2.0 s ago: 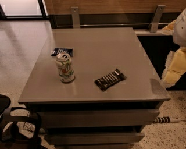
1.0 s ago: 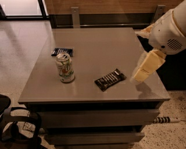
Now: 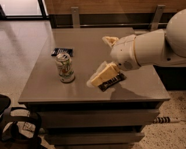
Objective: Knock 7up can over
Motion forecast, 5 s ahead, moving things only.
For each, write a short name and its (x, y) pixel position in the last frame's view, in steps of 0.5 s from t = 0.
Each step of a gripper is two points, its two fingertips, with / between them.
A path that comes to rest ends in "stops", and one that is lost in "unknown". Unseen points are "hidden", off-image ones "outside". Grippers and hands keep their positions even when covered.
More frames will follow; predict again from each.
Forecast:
robot gripper: (89, 84)/(103, 39) (88, 83)/(103, 38) (84, 81)/(98, 38) (79, 79)/(92, 39) (74, 79)/(86, 43) (70, 80)/(81, 46) (68, 81)/(78, 49) (64, 80)/(72, 52) (60, 78)/(67, 55) (60, 73)/(63, 58) (59, 73)/(62, 59)

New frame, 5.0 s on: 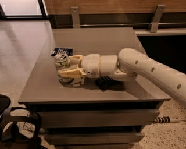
7up can: (64, 68) (63, 69) (66, 68) (69, 66) (71, 62) (73, 58) (74, 57) (76, 59) (77, 62) (77, 66) (78, 70)
robot gripper: (59, 73)/(62, 59) (58, 74)/(62, 59) (60, 73)/(64, 59) (63, 71)/(67, 57) (64, 67)/(68, 53) (65, 63)/(68, 51) (66, 62)/(70, 50) (68, 64)/(71, 52) (69, 68)/(72, 56) (71, 73)/(74, 61) (72, 78)/(75, 65)

